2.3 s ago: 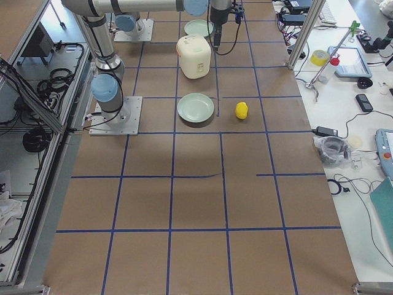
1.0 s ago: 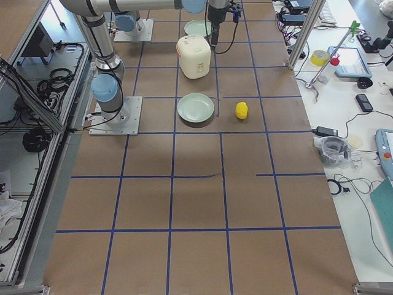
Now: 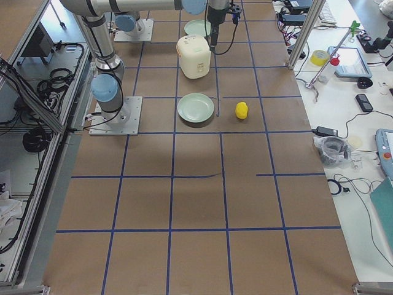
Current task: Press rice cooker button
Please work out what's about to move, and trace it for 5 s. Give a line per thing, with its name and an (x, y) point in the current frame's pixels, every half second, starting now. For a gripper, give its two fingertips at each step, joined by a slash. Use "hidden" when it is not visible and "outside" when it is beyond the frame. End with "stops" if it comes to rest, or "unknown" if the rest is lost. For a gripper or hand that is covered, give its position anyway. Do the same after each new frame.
black robot gripper: (212, 51)/(213, 50) (211, 48)/(212, 47) (210, 46)/(210, 44) (206, 43)/(206, 42) (201, 41)/(201, 39) (200, 43)/(200, 42) (199, 46)/(199, 45) stops

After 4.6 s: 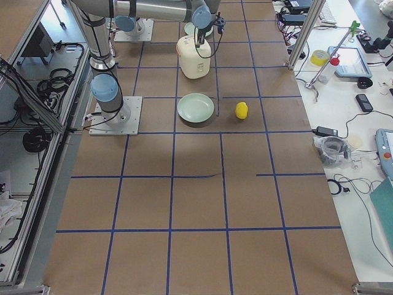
cream rice cooker: (194, 57) (194, 57) (194, 57) (194, 57) (194, 57) (194, 57) (194, 53) (193, 49) (192, 45) stops
black robot gripper: (198, 48)/(198, 47) (198, 48)/(198, 47) (198, 48)/(198, 47) (198, 49)/(198, 48) (198, 50)/(198, 49) (198, 50)/(198, 49) (201, 44)/(202, 42) (205, 36)/(206, 35) (209, 29)/(209, 28) (212, 36)/(212, 35) (215, 44)/(216, 42)

